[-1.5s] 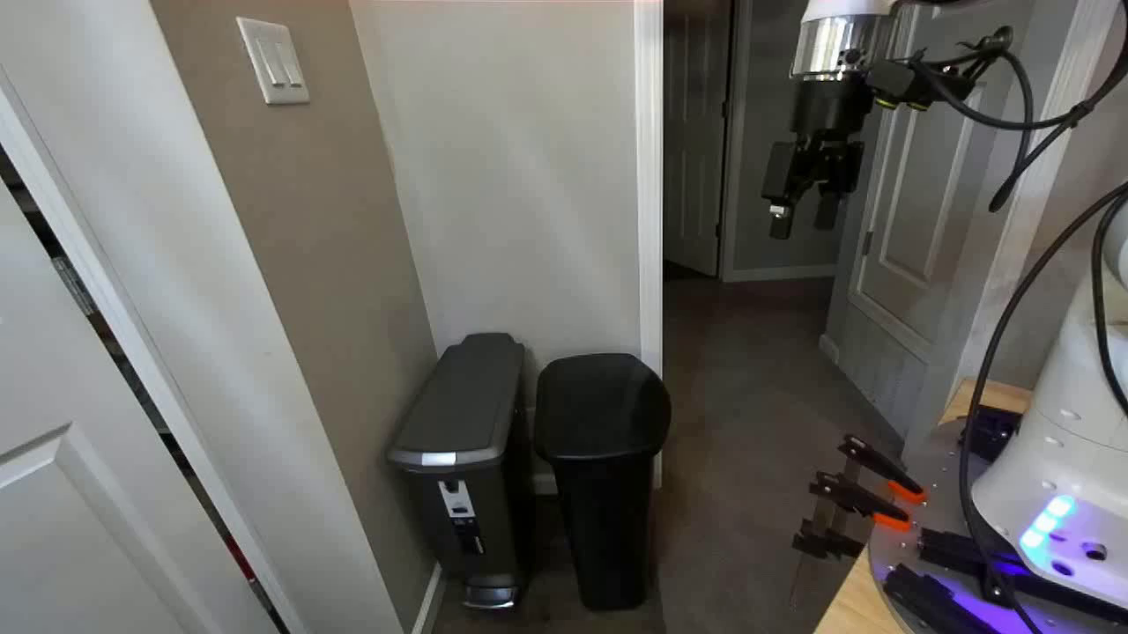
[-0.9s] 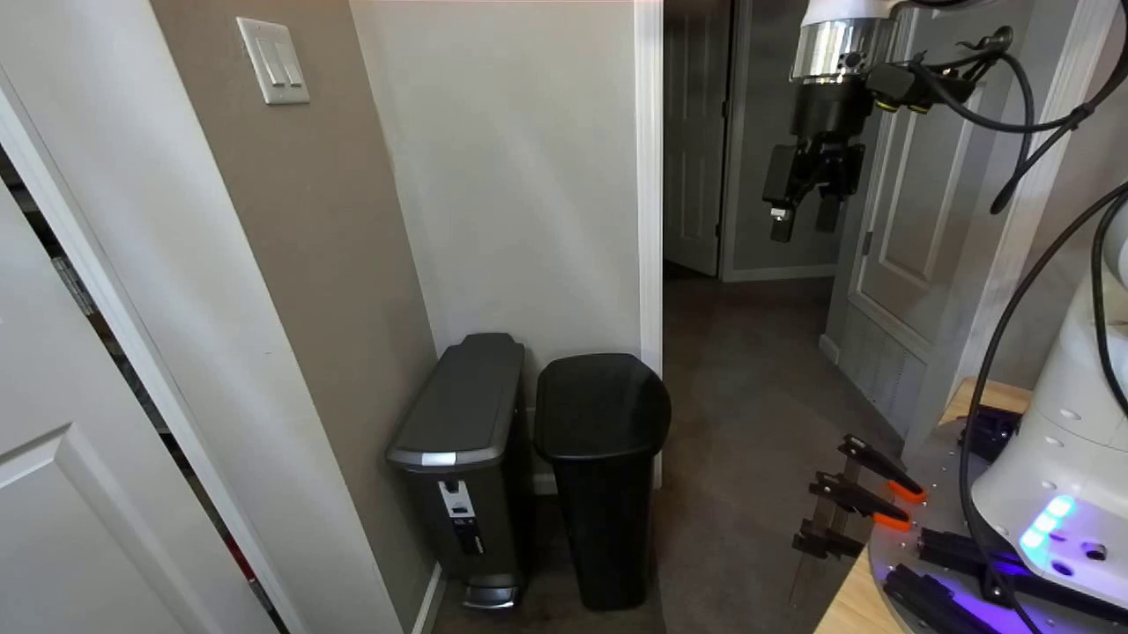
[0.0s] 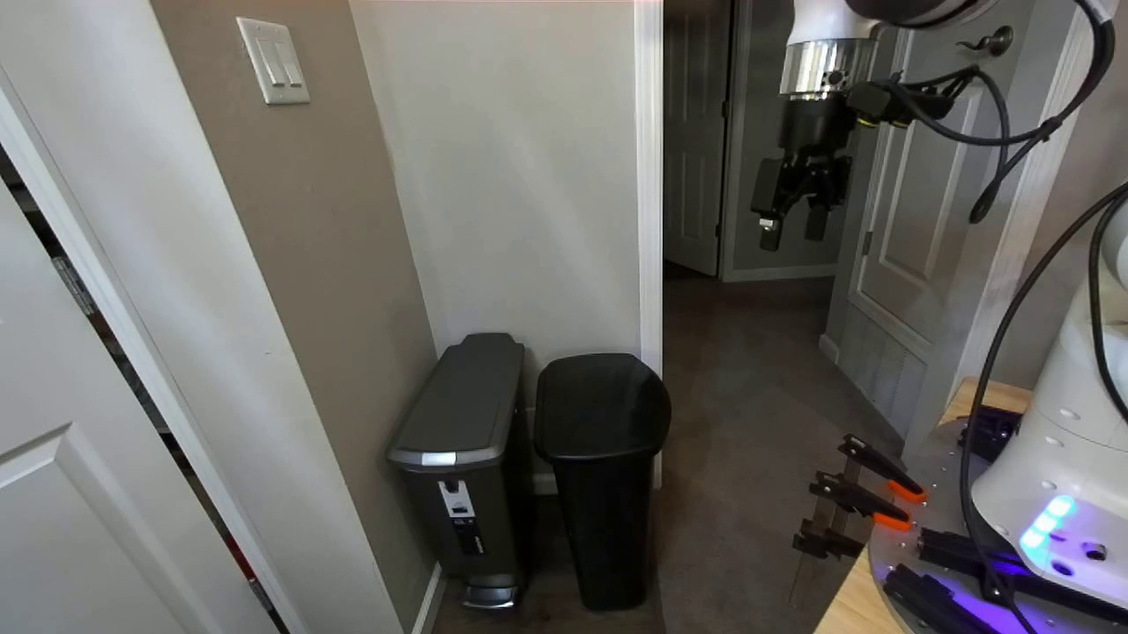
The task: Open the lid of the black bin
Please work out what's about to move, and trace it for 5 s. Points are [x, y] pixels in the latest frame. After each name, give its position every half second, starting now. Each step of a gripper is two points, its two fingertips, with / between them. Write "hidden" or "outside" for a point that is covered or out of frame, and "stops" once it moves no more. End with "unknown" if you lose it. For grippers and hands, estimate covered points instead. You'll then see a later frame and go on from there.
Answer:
gripper: [814, 240]/[772, 250] [755, 250]/[715, 254] [697, 288]/[660, 283] [667, 317]/[631, 309] [664, 322]/[629, 314] [663, 327]/[628, 319] [655, 356]/[622, 344] [657, 374]/[626, 358] [656, 381]/[628, 363] [663, 368]/[633, 354] [667, 370]/[637, 357]

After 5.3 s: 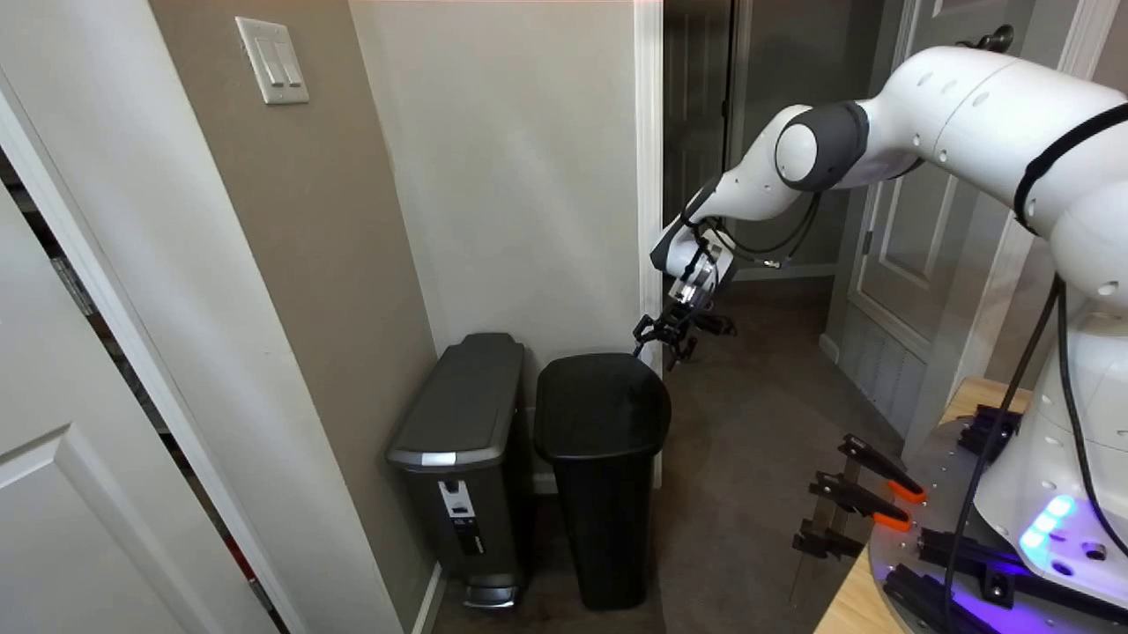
black bin lid: [601, 405] [601, 405] [600, 405] [599, 404] [598, 399] [594, 393] [582, 387] [572, 382] [567, 379] [562, 377] [558, 368]
gripper: [667, 371]/[637, 358] [674, 385]/[644, 371] [666, 390]/[639, 370] [657, 392]/[634, 369] [651, 375]/[627, 354] [648, 359]/[624, 339] [637, 347]/[611, 330] [606, 350]/[577, 335] [599, 341]/[569, 329] [594, 335]/[564, 324] [581, 318]/[549, 308]

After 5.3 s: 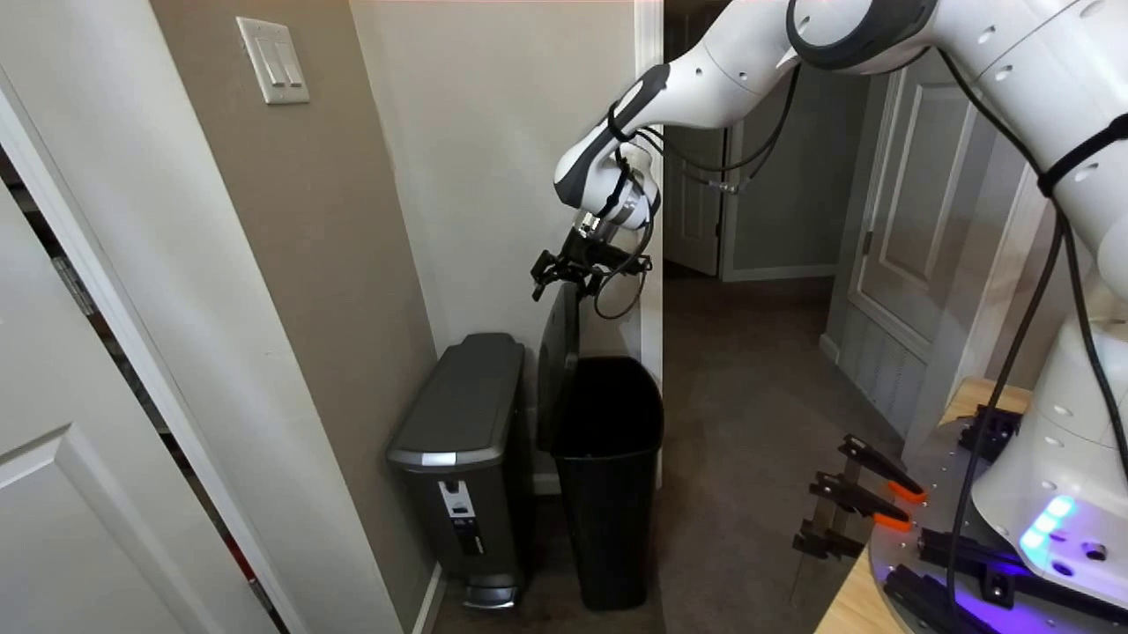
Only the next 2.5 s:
black bin lid: [557, 361] [557, 363] [560, 364] [563, 366] [522, 379] [512, 388]
gripper: [570, 308]/[536, 300] [566, 307]/[529, 303] [572, 305]/[535, 304] [585, 302]/[547, 306] [520, 352]/[476, 361] [501, 365]/[456, 375]

